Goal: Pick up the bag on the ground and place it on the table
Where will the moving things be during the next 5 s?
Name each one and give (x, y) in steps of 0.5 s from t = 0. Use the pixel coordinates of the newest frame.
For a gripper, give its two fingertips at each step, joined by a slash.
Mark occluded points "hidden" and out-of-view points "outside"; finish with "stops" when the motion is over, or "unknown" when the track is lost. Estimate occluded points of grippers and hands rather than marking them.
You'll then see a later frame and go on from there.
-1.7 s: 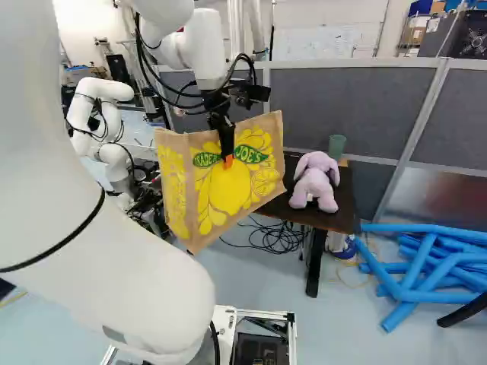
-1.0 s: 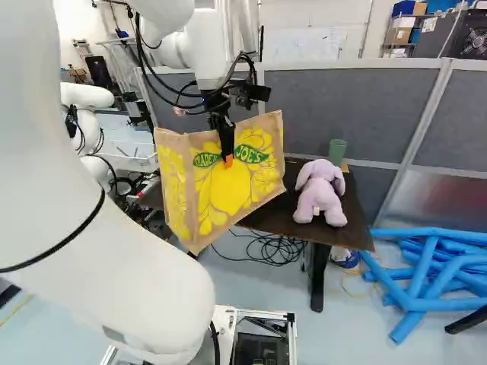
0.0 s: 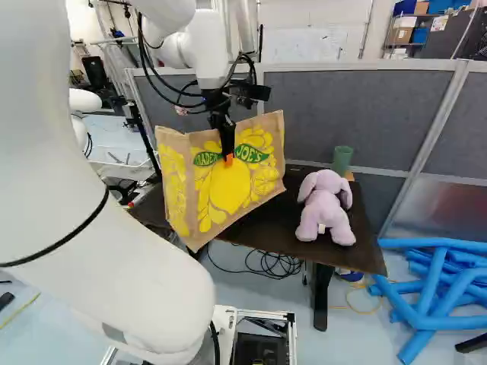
brown tote bag with yellow lemon print: (221, 175) (222, 172) (225, 170) (230, 171) (234, 172) (236, 173) (235, 177) stops
black gripper with orange fingertips: (227, 165)/(230, 167) (228, 163)/(231, 164) (230, 161)/(233, 163) (234, 162)/(237, 163) (238, 164)/(241, 166) (239, 165)/(242, 167) (235, 163)/(247, 167) (231, 159)/(252, 167) (229, 154)/(253, 163) (229, 147)/(252, 158) (226, 141)/(249, 151)

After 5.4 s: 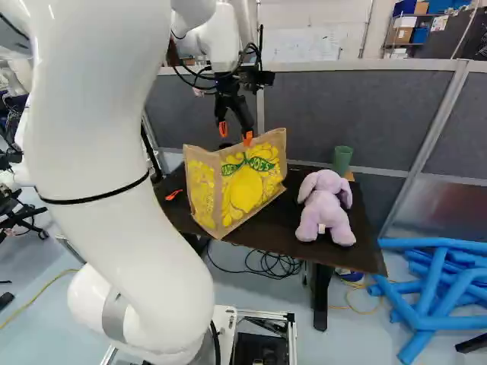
brown tote bag with yellow lemon print: (234, 180) (234, 180) (235, 180) (236, 176) (239, 168) (242, 161) (244, 155) (245, 150) stops

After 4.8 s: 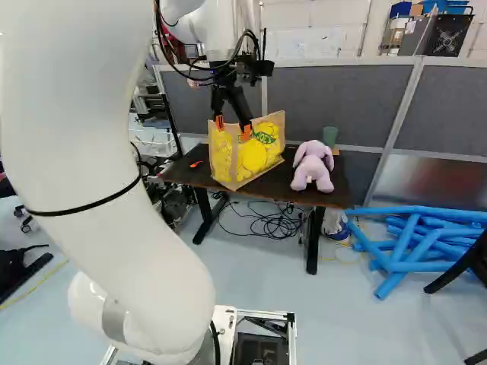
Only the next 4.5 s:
black gripper with orange fingertips: (221, 131)/(245, 141) (221, 134)/(246, 144) (221, 138)/(247, 150) (221, 144)/(248, 156) (219, 149)/(249, 162) (219, 154)/(250, 166) (219, 157)/(250, 169) (218, 160)/(249, 172) (217, 163)/(249, 175) (216, 164)/(248, 177)

